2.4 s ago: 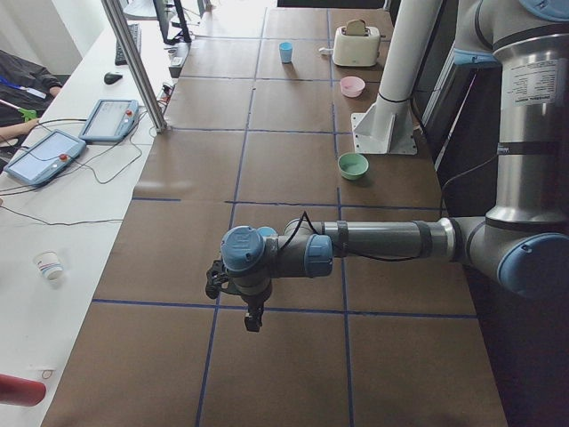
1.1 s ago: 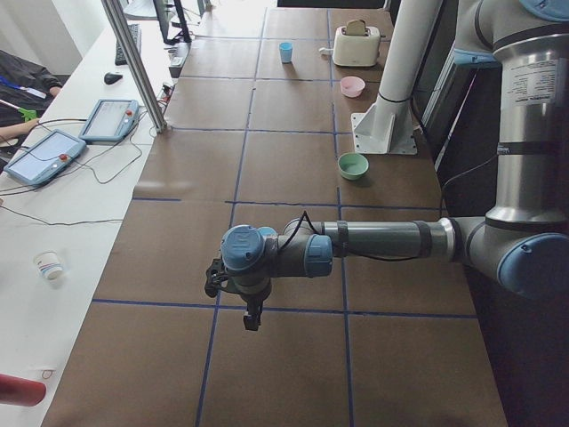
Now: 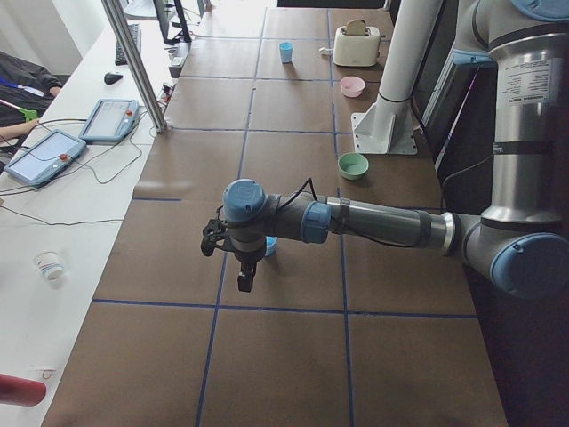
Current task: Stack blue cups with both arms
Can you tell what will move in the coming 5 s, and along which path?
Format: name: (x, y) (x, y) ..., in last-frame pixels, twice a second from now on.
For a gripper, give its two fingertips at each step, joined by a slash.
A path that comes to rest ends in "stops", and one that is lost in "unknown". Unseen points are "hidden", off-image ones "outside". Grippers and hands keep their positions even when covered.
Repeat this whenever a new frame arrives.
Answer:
light blue cup: (266, 242) (266, 242) (266, 242) (266, 239) (267, 223) (268, 208) (274, 172) (280, 135) (283, 117) (283, 120) (283, 123)
robot's left gripper: (250, 288)/(257, 258) (260, 249)/(263, 223) (262, 257)/(264, 233) (266, 264)/(267, 240) (268, 254)/(269, 247) (270, 220)/(270, 219) (268, 154)/(268, 154) (284, 123)/(284, 123) (285, 122)/(285, 121) (285, 126)/(285, 125) (286, 128)/(285, 123)

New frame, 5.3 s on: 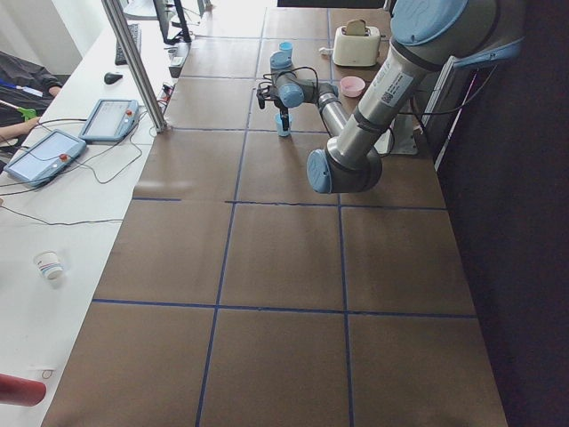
light blue cup: (285, 52) hidden hidden hidden (285, 52) (285, 52) (285, 52) (284, 49) (284, 49) (284, 66) (284, 83)
robot's left gripper: (286, 129)/(284, 117) (286, 122)/(283, 107) (289, 124)/(287, 108) (292, 128)/(290, 111) (294, 132)/(292, 114) (294, 133)/(292, 115) (295, 134)/(293, 116) (296, 134)/(294, 116) (296, 146)/(296, 128) (288, 175)/(292, 157) (274, 200)/(281, 182)
robot's right gripper: outside outside (276, 11)/(277, 6) (280, 24)/(282, 20) (285, 40)/(286, 34) (287, 47)/(288, 40) (286, 49)/(287, 44) (285, 47)/(285, 46) (281, 41)/(281, 41) (268, 39)/(268, 39) (277, 70)/(277, 70)

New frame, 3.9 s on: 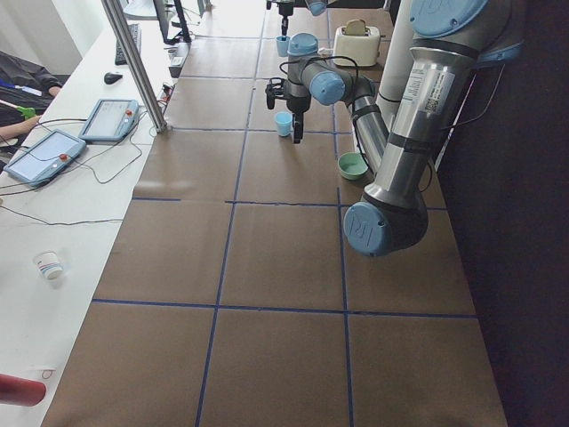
light blue cup: (284, 46) (284, 63) (284, 80) (284, 98) (284, 104) (284, 109) hidden hidden (284, 121) stops
robot's left gripper: (297, 142)/(296, 124) (290, 170)/(293, 152) (276, 196)/(283, 178) (266, 215)/(275, 196) (266, 218)/(275, 198) (265, 218)/(275, 198) (265, 218)/(274, 198) (262, 223)/(272, 203) (250, 261)/(261, 235) (248, 311)/(258, 278) (247, 323)/(254, 290)
robot's right gripper: (283, 42)/(283, 42) (269, 38)/(269, 38) (275, 64)/(275, 64) (282, 93)/(282, 92) (283, 98)/(283, 98) (283, 100)/(284, 97) (282, 100)/(285, 90) (275, 76)/(277, 67) (269, 42)/(267, 33) (272, 19)/(269, 11) (277, 11)/(275, 5)

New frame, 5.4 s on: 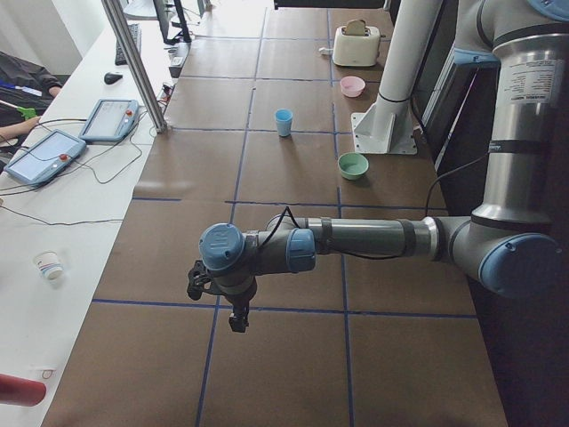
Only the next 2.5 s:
robot's right gripper: (276, 9)/(275, 4) (282, 7)/(282, 1) (283, 3)/outside stops

